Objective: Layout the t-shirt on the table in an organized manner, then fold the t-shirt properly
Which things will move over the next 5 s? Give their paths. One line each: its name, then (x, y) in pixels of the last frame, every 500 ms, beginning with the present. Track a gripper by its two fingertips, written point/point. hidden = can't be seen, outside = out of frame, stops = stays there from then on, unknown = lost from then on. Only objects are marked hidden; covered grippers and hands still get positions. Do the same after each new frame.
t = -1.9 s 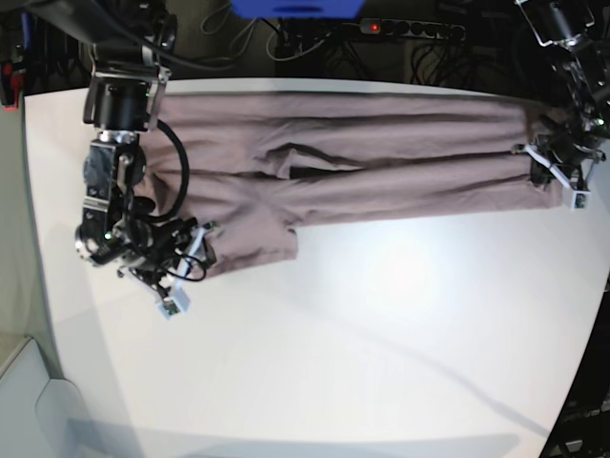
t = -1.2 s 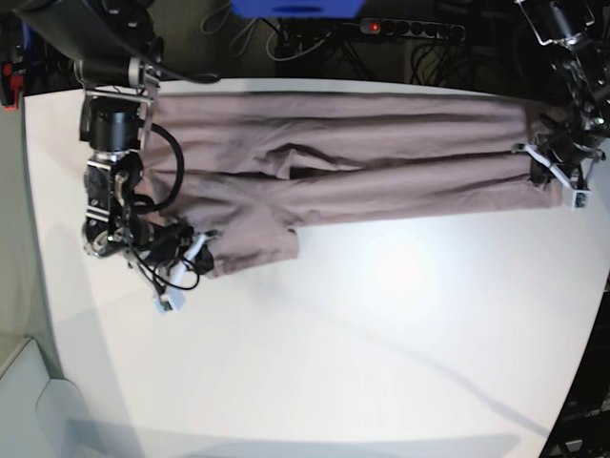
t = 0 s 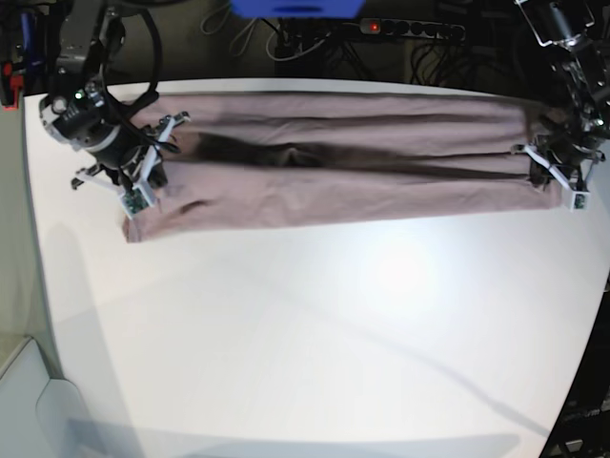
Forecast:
mauve t-shirt: (330, 158) (330, 158) (330, 158) (331, 157) (331, 157) (333, 157) (325, 158) (311, 159) (296, 160) (285, 160) (278, 160)
robot's left gripper: (535, 179)/(533, 179) (535, 179)/(533, 179) (541, 178)/(520, 175) (565, 177)/(537, 175) (561, 160)/(531, 158) (558, 160)/(530, 161) (544, 163)/(536, 164) (529, 186)/(525, 185) (450, 201)/(445, 200) (353, 216)/(348, 215) (336, 184)/(331, 183)
robot's right gripper: (164, 181)/(163, 182) (157, 161)/(156, 162) (169, 144)/(144, 157) (178, 141)/(153, 153) stops

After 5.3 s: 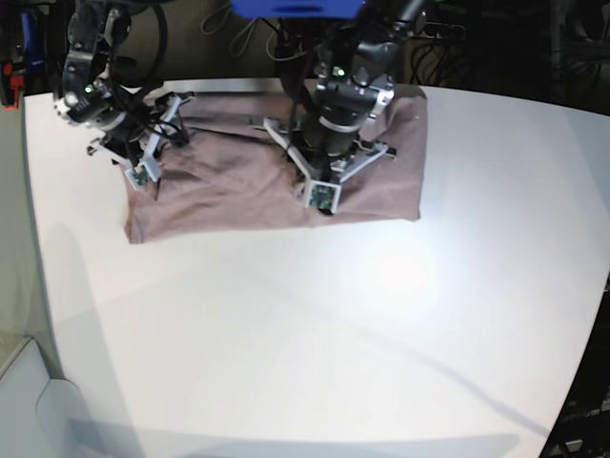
robot's left gripper: (309, 179)/(304, 178) (297, 192)/(292, 191) (308, 191)/(276, 184) (311, 207)/(280, 203) (327, 199)/(312, 200) (301, 196)/(285, 193) (434, 179)/(408, 185) (453, 177)/(427, 186) (453, 176)/(427, 185) (454, 174)/(429, 183) (457, 182)/(432, 192)
robot's right gripper: (186, 142)/(160, 154) (186, 142)/(161, 154) (186, 142)/(161, 154) (186, 143)/(161, 154) (186, 143)/(161, 154) (186, 143)/(161, 155) (192, 154)/(155, 171) (158, 187)/(118, 197) (169, 189)/(133, 194) (170, 198)/(148, 199) (165, 201)/(162, 201)

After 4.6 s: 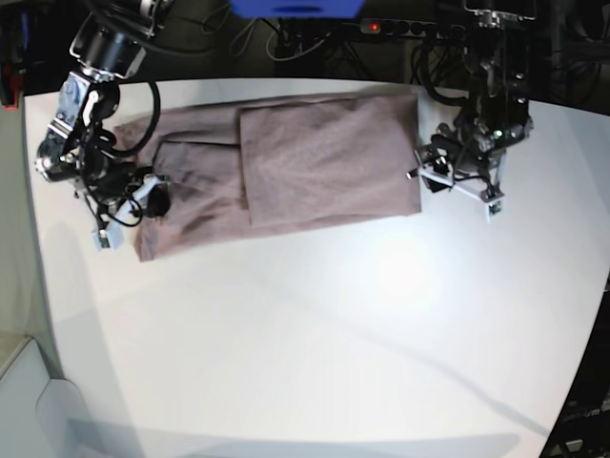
mauve t-shirt: (272, 167) (273, 166) (277, 163) (302, 164) (339, 159) (354, 156) (355, 156) (362, 156) (368, 156) (371, 157) (376, 157)
robot's left gripper: (453, 174)/(428, 183) (455, 183)/(430, 192) (454, 183)/(429, 192) (454, 182)/(429, 191) (454, 182)/(429, 191) (473, 177)/(447, 187) (467, 149)/(442, 158) (457, 152)/(432, 160) (471, 156)/(445, 165) (525, 138)/(502, 150) (523, 134)/(500, 146)
robot's right gripper: (169, 200)/(157, 201) (163, 197)/(160, 197) (171, 208)/(167, 209) (238, 208)/(234, 210) (346, 178)/(343, 182) (381, 159)/(378, 162) (382, 167)/(379, 171) (413, 164)/(412, 167) (423, 167)/(422, 171) (428, 171)/(426, 175) (434, 168)/(433, 171)

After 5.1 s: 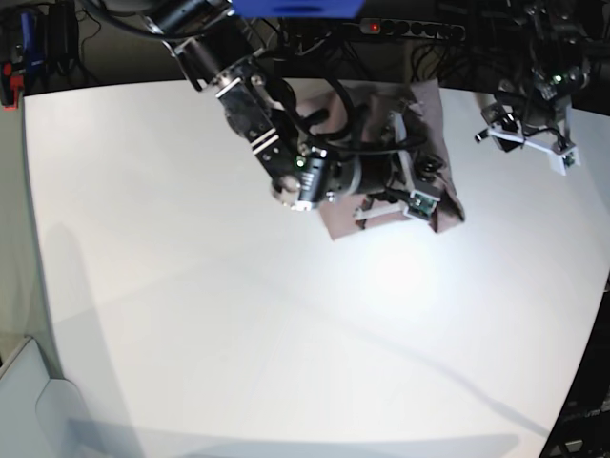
mauve t-shirt: (377, 156) (373, 155) (370, 155) (376, 153) (376, 153) (376, 153) (376, 153) (376, 153) (376, 153) (372, 156) (366, 167)
robot's left gripper: (523, 134)/(500, 146) (530, 135)/(506, 146) (545, 121)/(522, 132) (547, 134)/(523, 145) (546, 130)/(522, 140) (538, 129)/(515, 141) (521, 148)/(496, 150) (516, 150)/(471, 150) (458, 151)/(425, 160) (423, 162)/(388, 164) (400, 175)/(396, 176)
robot's right gripper: (437, 164)/(434, 172) (454, 155)/(441, 188) (357, 207)/(351, 216) (405, 109)/(404, 111) (391, 146)/(390, 148) (425, 119)/(417, 137) (380, 162)/(370, 180) (365, 151)/(356, 169) (361, 149)/(351, 167) (359, 144)/(349, 163) (338, 150)/(327, 168)

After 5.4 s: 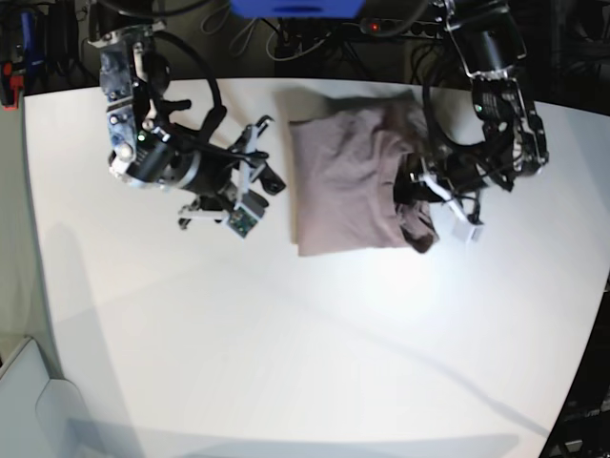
mauve t-shirt: (360, 176) (325, 195) (291, 212) (268, 219) (266, 220) (267, 224) (266, 226) (265, 227) (263, 224) stops
robot's left gripper: (402, 198)/(397, 198) (377, 236)/(371, 231) (280, 258)/(279, 250) (250, 265)/(250, 257) (249, 283)/(252, 247) (242, 343)/(238, 304) (392, 334)/(384, 322) (506, 267)/(506, 267) (539, 227)/(538, 227) (535, 185)/(535, 185) (480, 71)/(480, 71)
robot's right gripper: (278, 190)/(264, 205) (216, 198)/(200, 208) (181, 192)/(165, 200) (170, 181)/(154, 189) (171, 178)/(154, 185) (173, 166)/(157, 173) (214, 198)/(206, 202) (303, 199)/(301, 200) (304, 177)/(303, 178) (292, 178)/(290, 180) (265, 57)/(264, 58)

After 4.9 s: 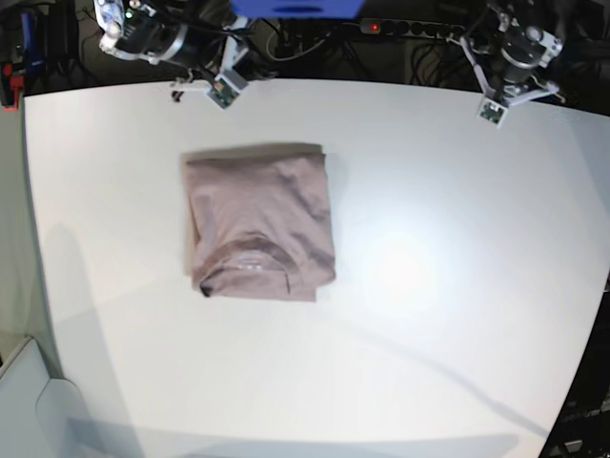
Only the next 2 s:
robot's left gripper: (492, 93)/(492, 93) (430, 2)/(430, 2) outside (409, 32)/(409, 32) (408, 31)/(408, 31)
robot's right gripper: (273, 76)/(272, 77) outside outside (193, 3)/(192, 3) (181, 13)/(180, 13)

